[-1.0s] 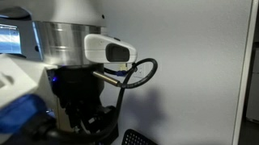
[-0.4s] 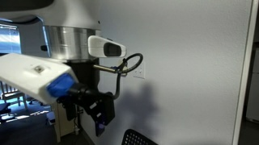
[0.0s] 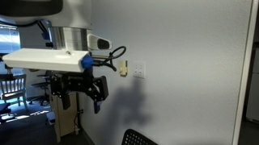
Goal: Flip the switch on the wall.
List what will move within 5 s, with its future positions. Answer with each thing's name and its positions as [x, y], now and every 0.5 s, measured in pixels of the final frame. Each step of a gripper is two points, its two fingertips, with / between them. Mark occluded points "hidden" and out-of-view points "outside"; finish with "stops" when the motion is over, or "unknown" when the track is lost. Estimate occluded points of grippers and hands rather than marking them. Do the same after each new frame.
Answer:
gripper: [97, 111]/[69, 108] [98, 101]/[70, 103] [100, 98]/[73, 100] [108, 86]/[85, 89] [111, 81]/[90, 86] [107, 88]/[86, 91] [115, 91]/[97, 93] [122, 87]/[107, 91] [128, 81]/[115, 86] [127, 78]/[115, 84] [124, 73]/[113, 79]

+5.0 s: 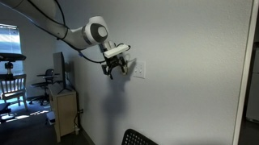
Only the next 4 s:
gripper: [124, 73]/[113, 79] [127, 75]/[117, 81] [133, 75]/[124, 81] [134, 73]/[125, 79] [135, 73]/[125, 80] [135, 71]/[126, 78] [135, 70]/[126, 77] [135, 70]/[126, 77] [138, 65]/[129, 72]

